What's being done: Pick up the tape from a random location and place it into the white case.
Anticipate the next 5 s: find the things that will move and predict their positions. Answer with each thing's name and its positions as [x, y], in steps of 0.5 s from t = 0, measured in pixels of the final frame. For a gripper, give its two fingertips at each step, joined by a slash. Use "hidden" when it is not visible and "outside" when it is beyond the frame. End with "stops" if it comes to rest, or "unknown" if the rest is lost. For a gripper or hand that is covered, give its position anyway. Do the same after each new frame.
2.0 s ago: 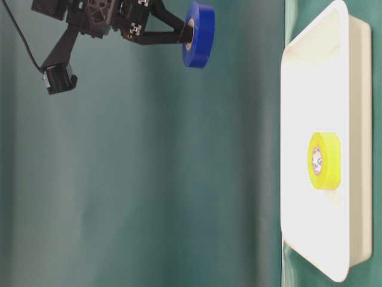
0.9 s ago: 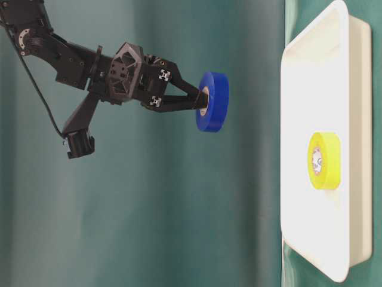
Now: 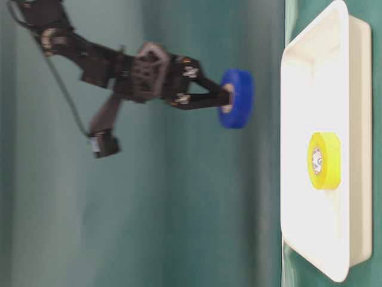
blue tape roll: [236, 99] [302, 98] [313, 95] [322, 93] [324, 93] [327, 92] stops
right gripper: [237, 99]/[236, 99] [304, 99]/[302, 99] [316, 97]/[313, 96] [317, 94]/[314, 93] [270, 86]/[267, 87] [224, 79]/[220, 80] [213, 78]/[209, 80] [218, 87]/[211, 90] [230, 86]/[206, 96] [211, 49]/[193, 63] outside

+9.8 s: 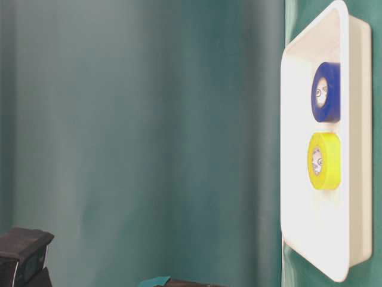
teal tape roll: hidden hidden hidden hidden hidden hidden hidden hidden [380, 286] [303, 286] [207, 286]
left gripper: outside [266, 286]/[257, 285] [318, 286]/[314, 283] [372, 286]/[371, 281] [381, 286]/[381, 281] [381, 286]/[381, 284] [381, 286]/[381, 286] outside outside outside outside

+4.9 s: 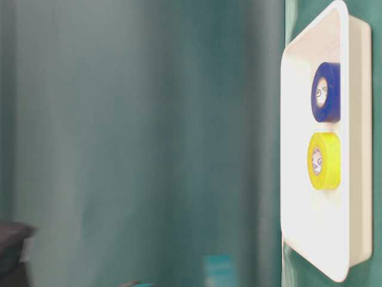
teal tape roll: [220, 286] [157, 286] [130, 286] [128, 286] [126, 286] [133, 277] [147, 263] [160, 249] [167, 233] [174, 217] [207, 210]
left gripper: outside outside outside outside outside outside outside [170, 250]/[167, 245] [178, 233]/[174, 228] [186, 216]/[182, 212] [221, 209]/[217, 205]

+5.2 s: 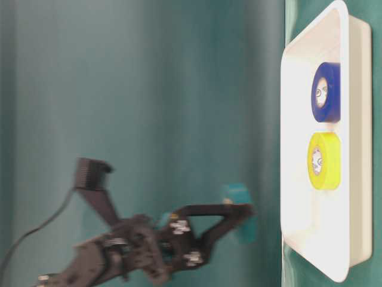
teal tape roll: [241, 213] [299, 213] [321, 217] [324, 216] stops
left gripper: [255, 212]/[251, 208] [319, 212]/[313, 207] [346, 214]/[340, 211] [348, 215]/[339, 211] [340, 220]/[321, 213] [266, 219]/[249, 213] [178, 227]/[167, 218] [179, 228]/[168, 215] [182, 239]/[172, 216] [183, 241]/[173, 216] [148, 253]/[143, 230]

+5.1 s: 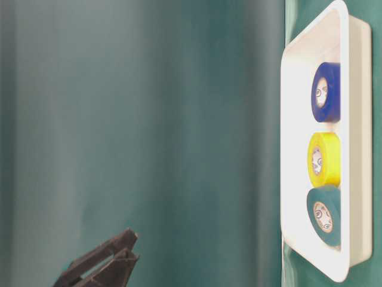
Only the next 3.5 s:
right gripper: outside [183, 7]/[176, 9] [176, 18]/[169, 19] [166, 22]/[159, 24] [157, 22]/[151, 24] [160, 17]/[154, 18] [165, 18]/[158, 20] [172, 19]/[166, 21]
left gripper: [139, 257]/[135, 234] [176, 274]/[169, 251] [146, 285]/[145, 257] [130, 281]/[129, 253] [108, 278]/[110, 247] [114, 280]/[116, 249] [126, 286]/[129, 252] [128, 286]/[132, 253]

